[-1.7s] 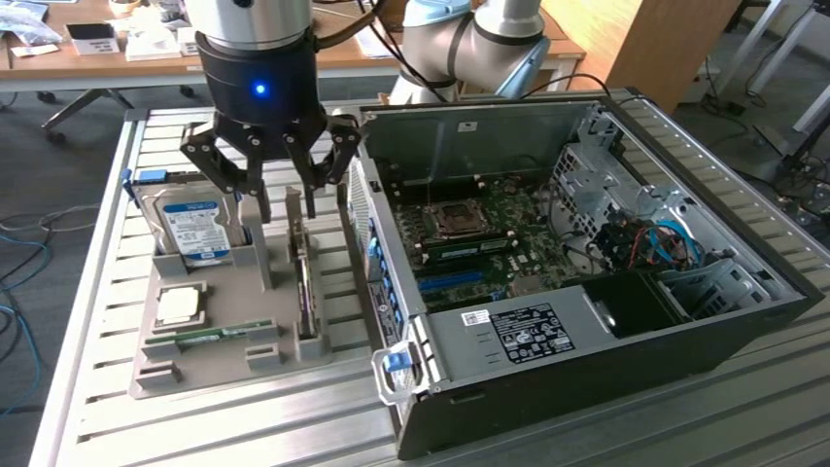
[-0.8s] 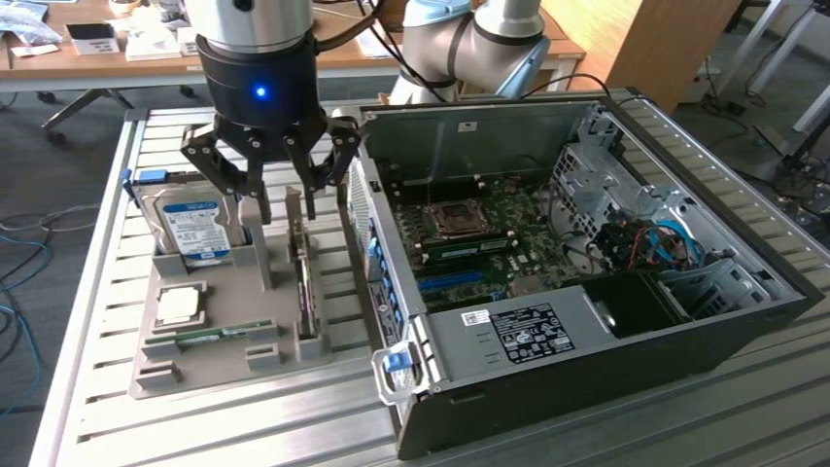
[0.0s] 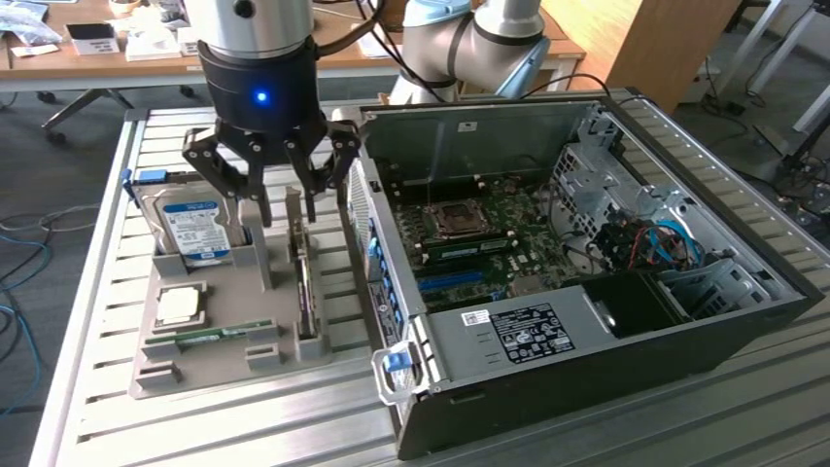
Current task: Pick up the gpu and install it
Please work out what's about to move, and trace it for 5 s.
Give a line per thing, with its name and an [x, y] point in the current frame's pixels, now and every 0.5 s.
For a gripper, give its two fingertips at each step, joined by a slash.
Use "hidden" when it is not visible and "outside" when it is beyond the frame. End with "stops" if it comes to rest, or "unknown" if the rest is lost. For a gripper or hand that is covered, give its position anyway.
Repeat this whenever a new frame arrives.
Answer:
gripper: [311, 218]/[272, 223] [312, 222]/[273, 226] [312, 226]/[273, 230] [313, 230]/[274, 235] [313, 235]/[275, 239] stops

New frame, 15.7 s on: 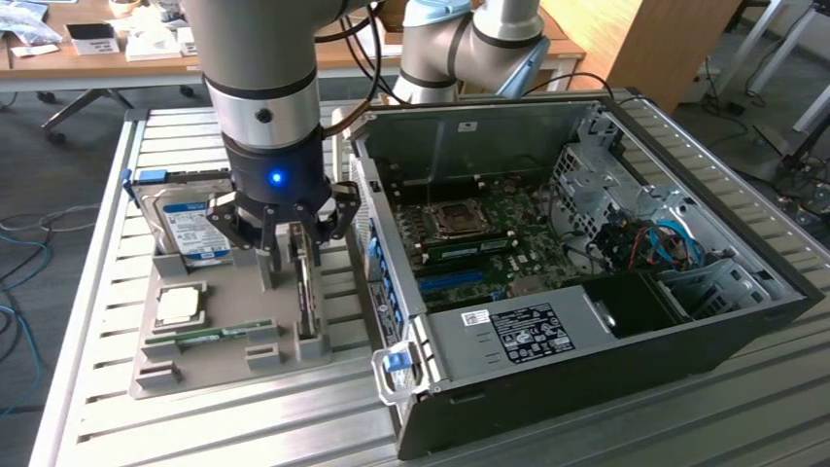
gripper: [318, 261]/[283, 265] [318, 261]/[283, 265] [318, 262]/[283, 266] [319, 265]/[284, 269] [319, 268]/[284, 273] [319, 271]/[285, 276] [320, 275]/[286, 280] stops

